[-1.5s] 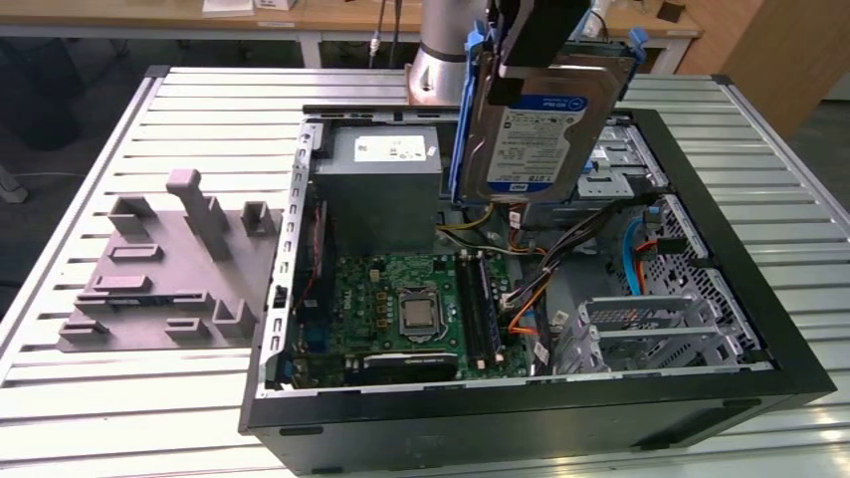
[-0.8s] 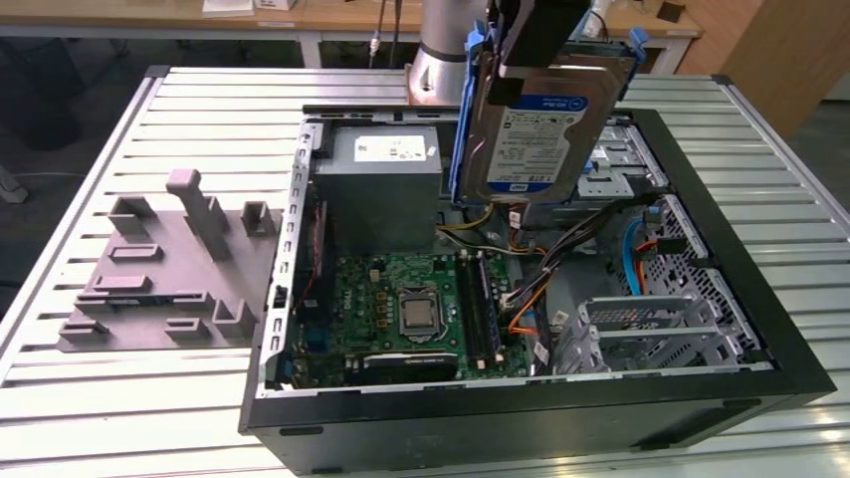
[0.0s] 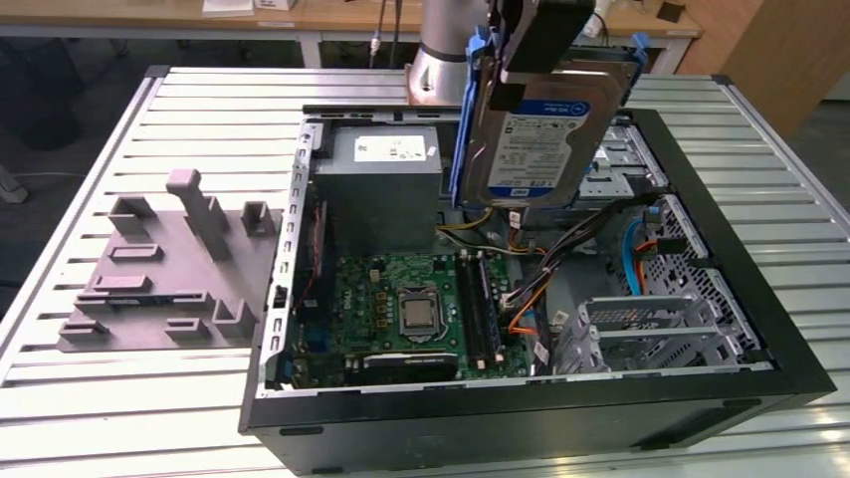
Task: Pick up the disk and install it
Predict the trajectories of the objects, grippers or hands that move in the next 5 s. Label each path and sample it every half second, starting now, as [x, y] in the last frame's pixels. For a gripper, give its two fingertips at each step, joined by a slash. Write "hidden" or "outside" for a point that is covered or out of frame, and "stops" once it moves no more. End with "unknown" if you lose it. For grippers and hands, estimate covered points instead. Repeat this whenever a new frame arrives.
hard disk in blue caddy: [539, 127] [552, 136] [565, 144] [578, 153] [588, 163] [596, 176] [610, 185] [616, 199] [621, 210] [626, 211] [630, 212]
gripper: [498, 85]/[504, 109] [503, 98]/[509, 122] [526, 102]/[534, 127] [540, 109]/[549, 134] [545, 122]/[554, 148] [551, 135]/[561, 163] [566, 142]/[577, 170] [572, 156]/[582, 185] [578, 167]/[589, 197] [588, 170]/[600, 200] [589, 170]/[601, 200]

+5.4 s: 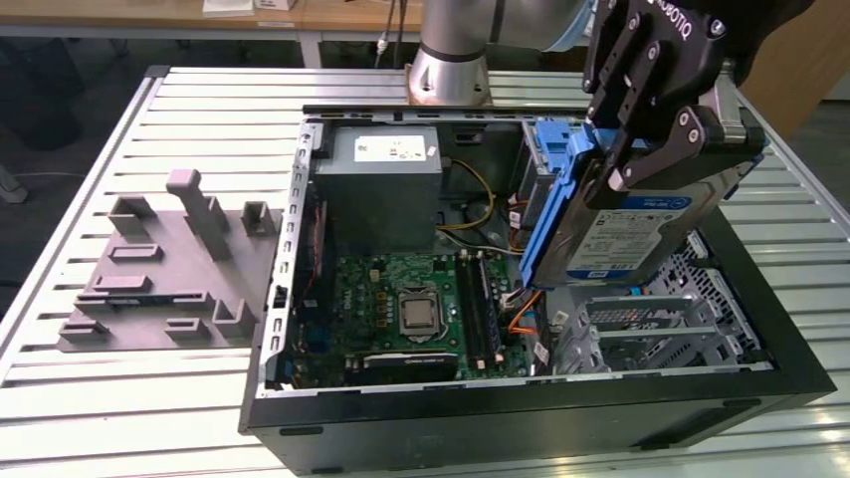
hard disk in blue caddy: [632, 212] [634, 214] [640, 220] [656, 226] [669, 231] [683, 236] [694, 241] [704, 247] [712, 251] [712, 256] [710, 262]
gripper: [589, 170]/[601, 200] [590, 171]/[601, 202] [597, 178]/[610, 209] [615, 182]/[628, 213] [625, 187]/[639, 218] [642, 191]/[657, 222] [657, 196]/[672, 228] [670, 203]/[686, 235] [676, 207]/[692, 239] [675, 213]/[692, 245] [674, 219]/[690, 251]

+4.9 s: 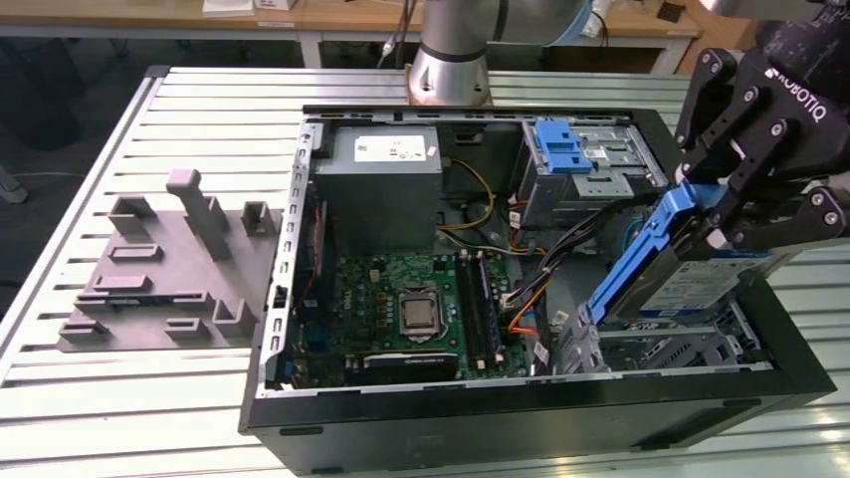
hard disk in blue caddy: [711, 262] [708, 266] [705, 270] [702, 274] [699, 277] [696, 281] [692, 285] [688, 288] [684, 292] [680, 297] [677, 301]
gripper: [674, 218]/[691, 250] [673, 222]/[688, 255] [670, 227]/[685, 259] [667, 232]/[682, 264] [663, 237]/[678, 268] [660, 241]/[675, 272] [657, 245]/[671, 276] [654, 249]/[668, 281] [650, 254]/[664, 285] [645, 261]/[658, 291] [641, 266]/[654, 297]

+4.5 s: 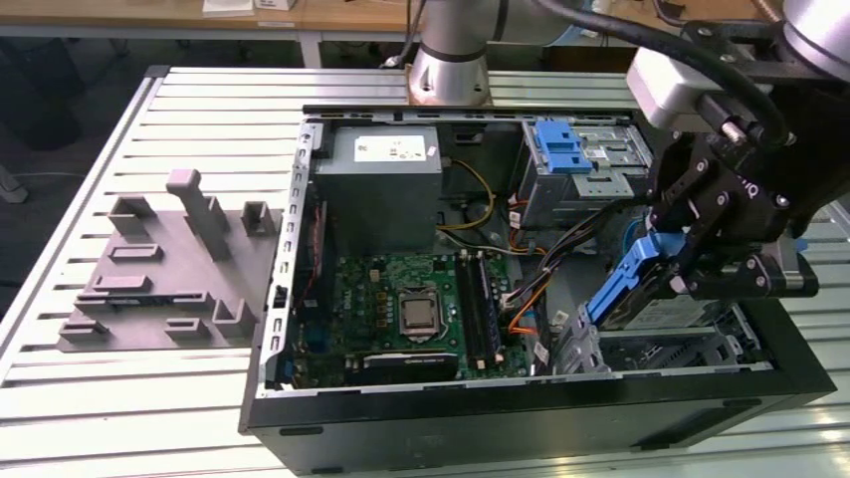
hard disk in blue caddy: [680, 297] [677, 301] [673, 305] [670, 309] [665, 314] [656, 321] [648, 329] [639, 337] stops
gripper: [645, 261]/[658, 291] [641, 266]/[654, 297] [637, 271]/[650, 302] [636, 274]/[647, 304] [635, 273]/[648, 305] [634, 270]/[649, 308] [634, 270]/[649, 308] [636, 278]/[645, 301] [639, 285]/[642, 294] stops

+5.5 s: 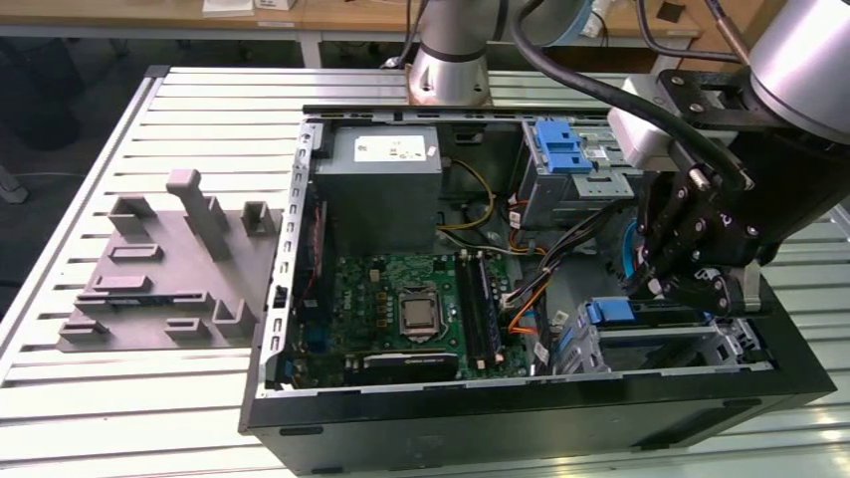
gripper: [640, 290]/[640, 291] [644, 290]/[644, 290] [650, 289]/[650, 290] [656, 287]/[656, 287] [656, 283]/[656, 283] [654, 277]/[654, 278] [655, 276]/[655, 276] [658, 275]/[658, 276] [661, 274]/[661, 275] [665, 271]/[666, 272] [671, 268]/[671, 269]

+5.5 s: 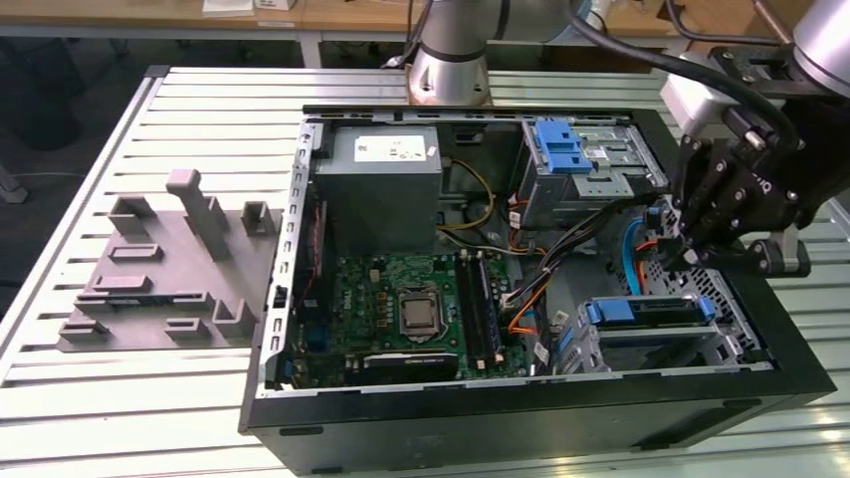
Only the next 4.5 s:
gripper: [674, 262]/[674, 263] [676, 258]/[676, 259] [676, 257]/[676, 257] [676, 253]/[676, 253] [676, 250]/[676, 250] [677, 249]/[677, 249] [679, 247]/[679, 248] stops

